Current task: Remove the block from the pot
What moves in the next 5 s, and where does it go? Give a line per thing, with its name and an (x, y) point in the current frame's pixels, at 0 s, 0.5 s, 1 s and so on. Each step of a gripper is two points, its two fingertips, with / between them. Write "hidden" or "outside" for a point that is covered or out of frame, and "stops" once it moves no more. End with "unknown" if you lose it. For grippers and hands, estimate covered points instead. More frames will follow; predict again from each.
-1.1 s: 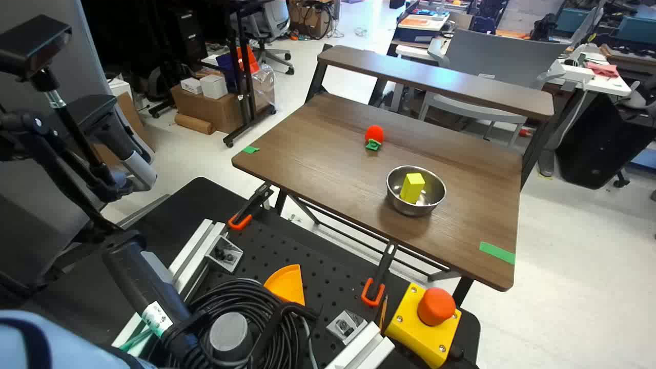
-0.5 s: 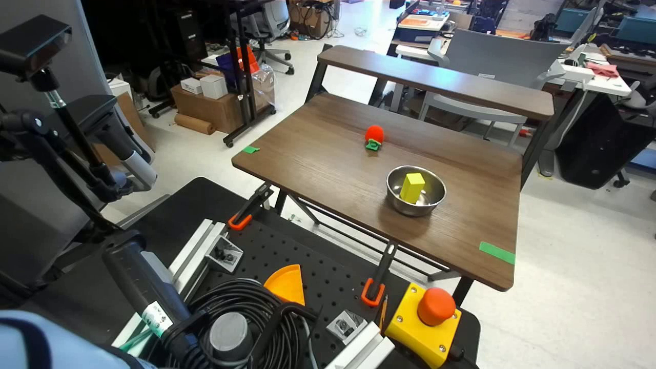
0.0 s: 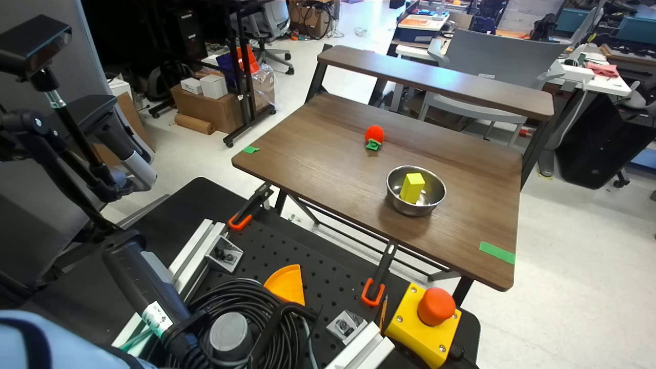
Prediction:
yellow block: (412, 188) (412, 188) (412, 188) (412, 188) (412, 188) (412, 188) (412, 188) (412, 188) (411, 187) (413, 172) (397, 125)
gripper: (398, 6)/outside (398, 6)/outside (426, 57)/(357, 39) (450, 114)/(397, 89) (446, 143)/(405, 116) (443, 172)/(410, 146) (442, 186)/(413, 160) (435, 190)/(408, 166) (423, 188)/(409, 174) (425, 174)/(416, 165) (408, 119)/(398, 110)

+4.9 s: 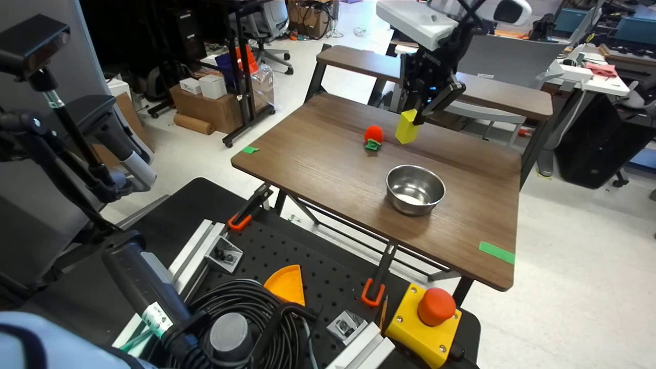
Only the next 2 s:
yellow block: (407, 126) (350, 130) (339, 155) (344, 166) (344, 167)
gripper: (417, 124)/(407, 115) (350, 125)/(340, 118) (348, 158)/(337, 153) (356, 161)/(338, 155) (372, 136)/(333, 127)

